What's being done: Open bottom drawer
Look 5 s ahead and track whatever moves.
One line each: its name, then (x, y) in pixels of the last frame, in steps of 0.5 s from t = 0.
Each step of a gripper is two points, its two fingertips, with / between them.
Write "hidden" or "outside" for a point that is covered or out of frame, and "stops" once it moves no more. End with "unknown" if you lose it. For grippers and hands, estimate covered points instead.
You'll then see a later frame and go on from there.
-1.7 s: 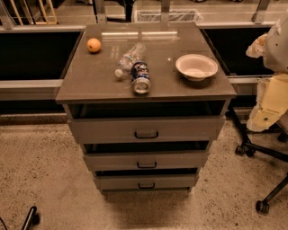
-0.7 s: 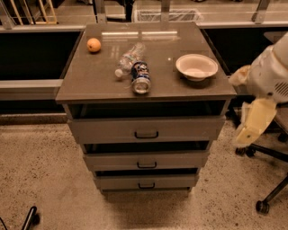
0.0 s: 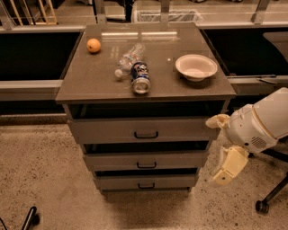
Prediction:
white gripper with yellow fingers: (207, 123)/(215, 182) (201, 122)/(211, 183) (196, 125)/(207, 188) (193, 131)/(204, 195) (189, 137)/(201, 202) (183, 149)/(194, 208) (178, 170)/(185, 222) (176, 170)/(185, 221) (173, 171)/(183, 219) (174, 172)/(183, 218) (176, 174)/(184, 217)

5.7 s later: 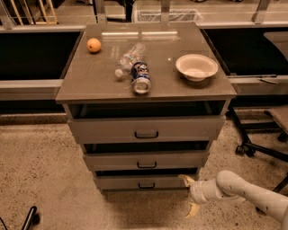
grey drawer with black handle: (146, 179) (146, 179) (146, 179) (146, 179) (146, 179) (146, 179) (146, 181) (146, 183) stops
white gripper with yellow fingers: (179, 176)/(187, 217) (179, 176)/(187, 216) (179, 176)/(188, 214) (179, 175)/(187, 212) (177, 170)/(183, 207) (179, 172)/(183, 204) (179, 175)/(182, 200) (179, 178)/(181, 197) (178, 182)/(180, 200) (180, 173)/(182, 205) (181, 173)/(182, 206)

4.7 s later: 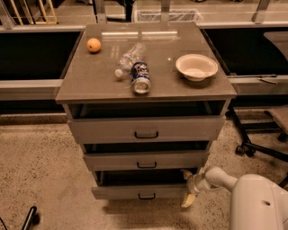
grey drawer with black handle: (146, 185) (146, 185) (146, 185) (146, 186) (146, 189) (146, 191) (146, 191) (146, 191) (146, 191) (146, 192) (146, 196)
white gripper with yellow fingers: (181, 170)/(182, 207) (181, 175)/(181, 206) (180, 179)/(181, 206) (180, 184)/(180, 205) (179, 188)/(179, 206) (178, 193)/(179, 206) (179, 187)/(181, 215) (179, 186)/(184, 222) (178, 190)/(185, 228) (176, 196)/(180, 227) (174, 207)/(177, 227)

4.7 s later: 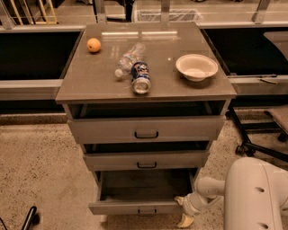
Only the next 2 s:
grey drawer with black handle: (146, 193) (146, 197) (147, 202) stops
white gripper with yellow fingers: (175, 199)/(178, 226) (174, 211)/(176, 228) (172, 223)/(175, 228) (165, 216)/(173, 228) (157, 200)/(178, 228)

